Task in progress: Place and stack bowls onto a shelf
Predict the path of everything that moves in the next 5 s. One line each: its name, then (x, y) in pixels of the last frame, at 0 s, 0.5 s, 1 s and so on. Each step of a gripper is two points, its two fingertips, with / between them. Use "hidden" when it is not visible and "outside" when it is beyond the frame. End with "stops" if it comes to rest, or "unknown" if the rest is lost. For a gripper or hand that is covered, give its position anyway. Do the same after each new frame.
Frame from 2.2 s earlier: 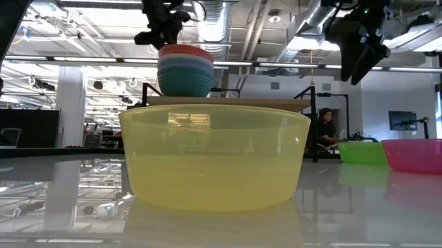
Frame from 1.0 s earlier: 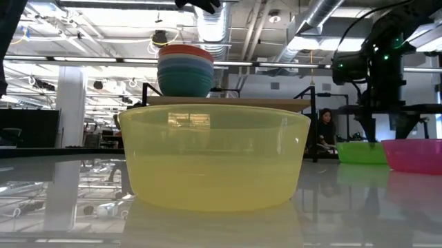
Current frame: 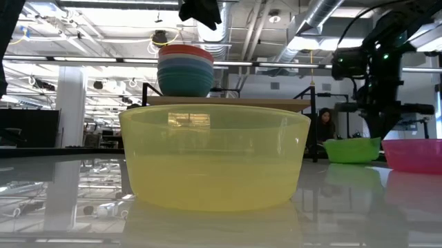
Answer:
green bowl: (352, 150) (357, 112) (327, 79) (299, 50) (281, 40) (275, 31) (271, 32) (268, 38) (267, 60) (265, 80) (259, 86)
robot's left gripper: (216, 30)/(220, 24) (228, 21)/(233, 14) (253, 36)/(258, 27) (264, 34)/(270, 25) (265, 33)/(270, 25) (264, 34)/(264, 33) (261, 38)/(261, 38) (257, 33)/(257, 33) (265, 51)/(265, 51) (258, 77)/(258, 77) (253, 81)/(253, 81)
robot's right gripper: (373, 146)/(374, 146) (376, 113)/(376, 113) (346, 74)/(347, 74) (307, 54)/(308, 54) (289, 40)/(289, 40) (286, 33)/(288, 34) (304, 1)/(307, 4) outside (327, 12)/(330, 15) (327, 15)/(330, 18) (327, 16)/(330, 19)

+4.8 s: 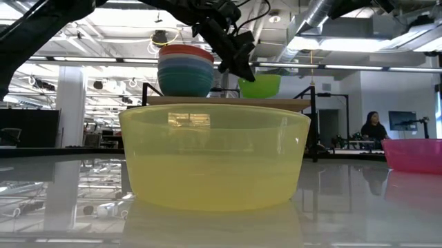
green bowl: (260, 86) (258, 86) (247, 91) (251, 93) (254, 94) stops
pink bowl: (423, 156) (423, 156) (423, 156) (423, 156) (423, 156) (423, 156) (423, 156) (423, 156) (421, 156) (411, 156) (379, 136)
robot's left gripper: (254, 81)/(254, 81) (254, 80)/(254, 80) (250, 81)/(253, 81) (243, 60)/(248, 60) (244, 64)/(249, 63) (225, 55)/(231, 51) (219, 42)/(224, 37) (225, 33)/(230, 27) (228, 31)/(233, 25) (227, 28)/(232, 22) (252, 54)/(259, 46)
robot's right gripper: (327, 16)/(330, 19) (324, 18)/(328, 21) (323, 20)/(326, 22) (323, 20)/(326, 22) (327, 38)/(331, 40) (349, 79)/(352, 80) (379, 117)/(389, 118) (416, 155)/(425, 152) (424, 160)/(428, 158) (416, 158)/(417, 158) (389, 141)/(389, 141)

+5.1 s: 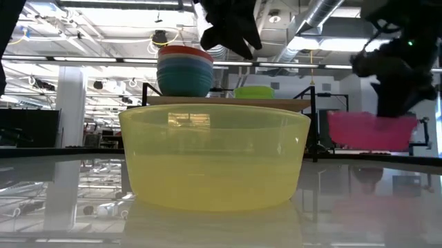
pink bowl: (372, 132) (326, 76) (301, 51) (281, 29) (274, 24) (271, 23) (268, 21) (265, 27) (260, 43) (254, 59) (255, 75)
robot's left gripper: (253, 56)/(260, 48) (265, 42)/(273, 32) (267, 34)/(280, 21) (250, 15)/(263, 4) (254, 15)/(259, 11) (254, 18)/(254, 18) (252, 28)/(252, 28) (249, 20)/(249, 20) (249, 41)/(249, 41) (245, 56)/(245, 56) (252, 69)/(252, 69)
robot's right gripper: (378, 131)/(378, 131) (333, 81)/(333, 81) (306, 50)/(306, 50) (288, 25)/(288, 25) (282, 16)/(282, 16) (277, 5)/(281, 6) outside outside outside outside outside

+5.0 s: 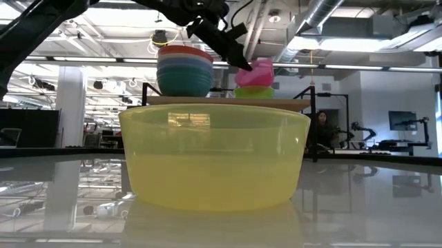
pink bowl: (255, 75) (253, 79) (253, 88) stops
robot's left gripper: (252, 69)/(252, 69) (250, 73)/(250, 73) (247, 74)/(249, 75) (244, 77)/(247, 78) (240, 80)/(243, 82) (241, 47)/(245, 46) (254, 29)/(256, 23) outside outside (210, 5)/outside (217, 27)/(219, 16)
robot's right gripper: outside outside outside outside outside outside/(308, 2) (344, 57)/(353, 66) (431, 87)/(427, 99) (441, 74)/(435, 90) outside outside

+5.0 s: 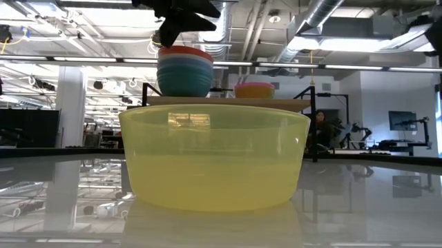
blue bowl: hidden hidden hidden hidden (368, 107) (306, 70) (292, 63) (277, 56) (260, 42) (250, 50) (250, 64)
robot's left gripper: (217, 27)/(219, 16) (217, 32)/(221, 21) (219, 35)/(224, 24) (237, 48)/(242, 37) (272, 51)/(278, 41) (278, 45)/(284, 37) (271, 52)/(273, 50) (263, 49)/(264, 49) (248, 37)/(248, 37) (233, 49)/(233, 49) (243, 63)/(243, 63)
robot's right gripper: outside outside outside outside (356, 106)/(356, 106) (315, 71)/(315, 71) (304, 56)/(304, 56) (295, 41)/(300, 49) outside/(293, 11) (295, 5)/(304, 19) (297, 4)/(308, 20)

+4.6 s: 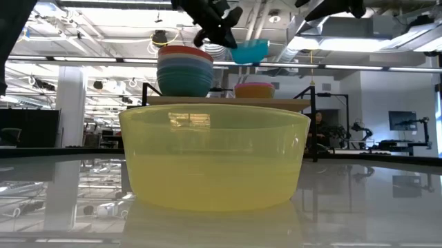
blue bowl: (249, 52) (250, 67) (252, 72) (254, 83) (255, 86) (254, 87) (254, 87) hidden hidden hidden hidden
yellow bowl: (214, 156) (214, 156) (214, 156) (214, 156) (214, 156) (214, 156) (214, 156) (214, 156) (232, 128) (262, 81) (284, 47)
robot's left gripper: (236, 48)/(236, 48) (243, 63)/(243, 63) (245, 63)/(245, 63) (237, 66)/(242, 66) (234, 49)/(238, 48) (227, 35)/(230, 31) (199, 6)/(201, 2) outside (126, 28)/(124, 14) (135, 37)/(133, 21) (213, 62)/(220, 34)
robot's right gripper: (296, 5)/(305, 19) (298, 2)/(309, 19) (297, 1)/(308, 18) outside/(307, 16) (301, 8)/(312, 26) (293, 36)/(303, 55) (245, 25)/(253, 59) (228, 107)/(246, 132) (242, 143)/(256, 158) (266, 129)/(267, 131) (296, 80)/(297, 81)

